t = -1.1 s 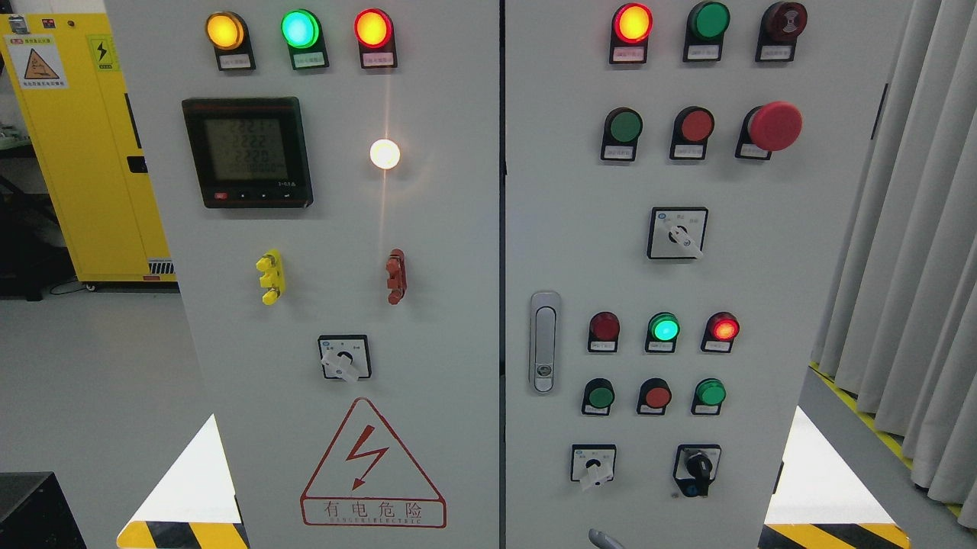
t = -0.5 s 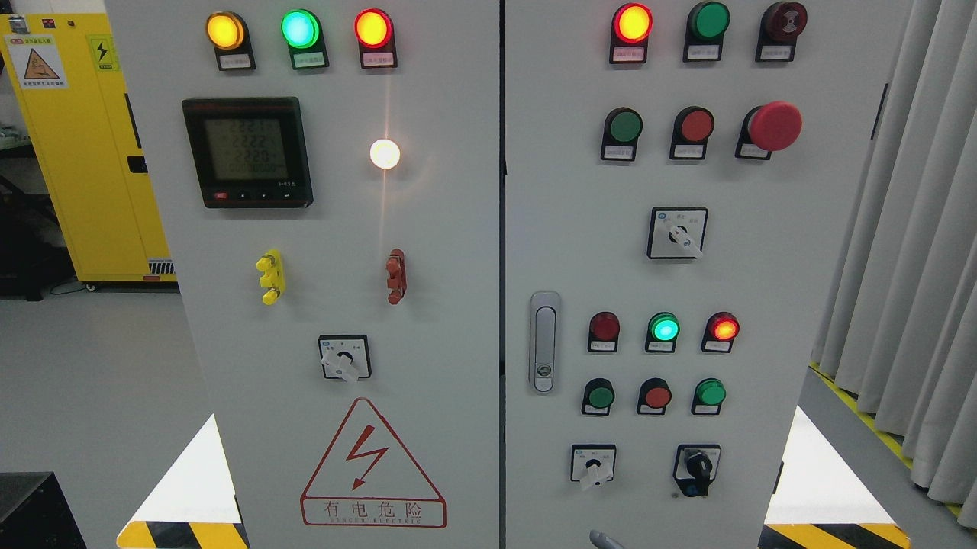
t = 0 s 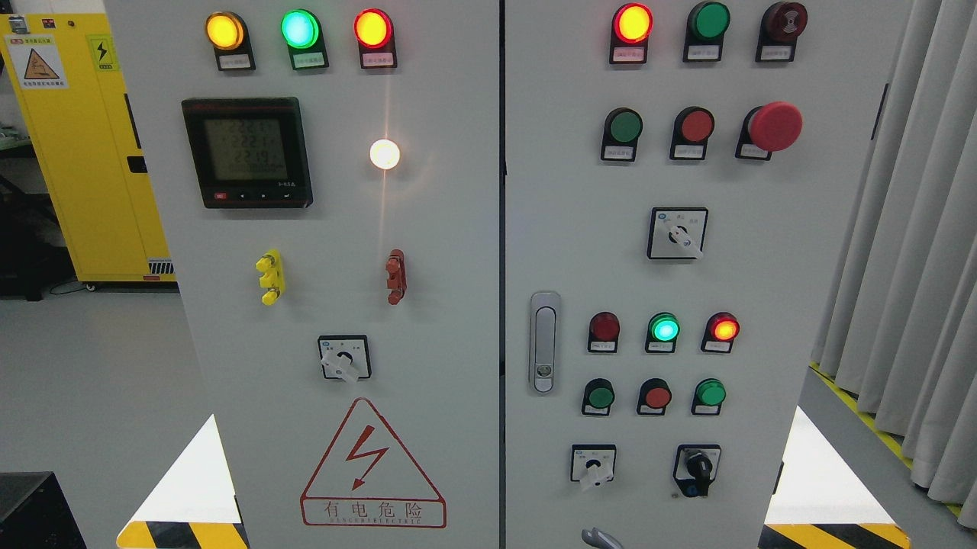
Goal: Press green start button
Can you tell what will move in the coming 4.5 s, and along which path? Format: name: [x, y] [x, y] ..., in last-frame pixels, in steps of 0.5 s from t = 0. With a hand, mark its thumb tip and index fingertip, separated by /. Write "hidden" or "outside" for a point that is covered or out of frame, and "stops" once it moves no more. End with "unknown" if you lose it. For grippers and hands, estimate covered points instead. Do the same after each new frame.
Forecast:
right robot hand: [591, 547]/[585, 532] [590, 547]/[587, 500] [591, 536]/[592, 452] [596, 506]/[596, 425] [602, 485]/[598, 408] [605, 478]/[600, 402] [605, 477]/[599, 402] [602, 480]/[601, 403] [596, 492]/[608, 407] [590, 503]/[614, 412]

